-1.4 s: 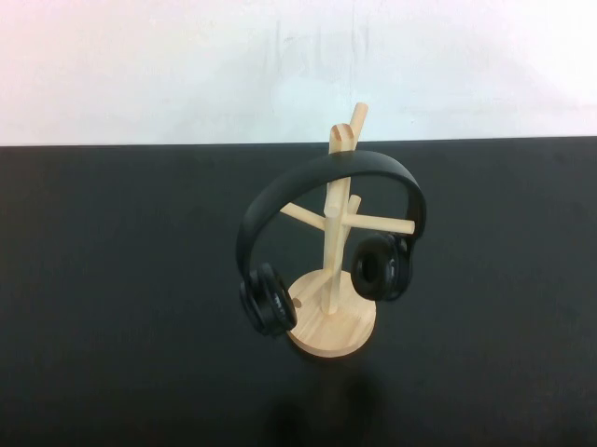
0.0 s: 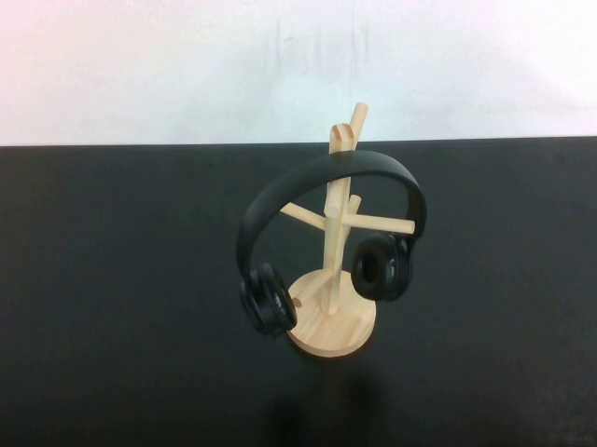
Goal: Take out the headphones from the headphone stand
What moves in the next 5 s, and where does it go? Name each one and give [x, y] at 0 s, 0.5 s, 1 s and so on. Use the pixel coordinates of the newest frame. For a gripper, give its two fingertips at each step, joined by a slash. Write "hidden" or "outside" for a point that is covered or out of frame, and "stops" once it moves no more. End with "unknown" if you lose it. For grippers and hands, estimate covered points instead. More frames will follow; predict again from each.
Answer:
black headphones: [330, 240] [330, 240] [330, 240] [330, 240] [330, 240] [330, 240] [330, 240] [349, 190] [380, 107] [410, 23] [590, 140]
wooden headphone stand: [337, 244] [337, 244] [337, 244] [337, 244] [337, 244] [337, 244] [337, 244] [334, 248] [329, 255] [325, 263] [333, 270]
robot's right gripper: outside outside outside outside outside [529, 207]/[530, 206] [409, 197]/[428, 178] [393, 198]/[440, 161] [386, 165]/[393, 159] outside outside

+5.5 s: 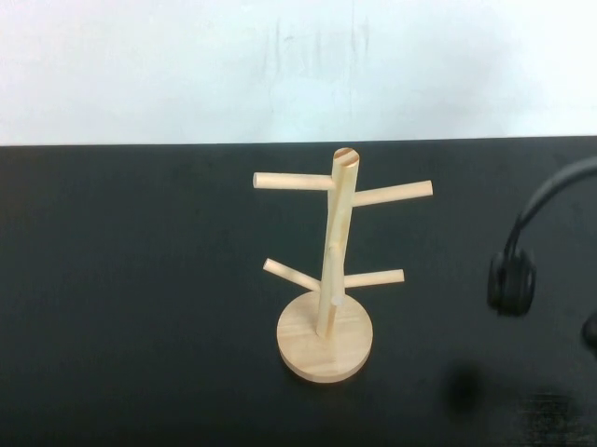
black headphones: [574, 255] [551, 298] [529, 341] [524, 350] stops

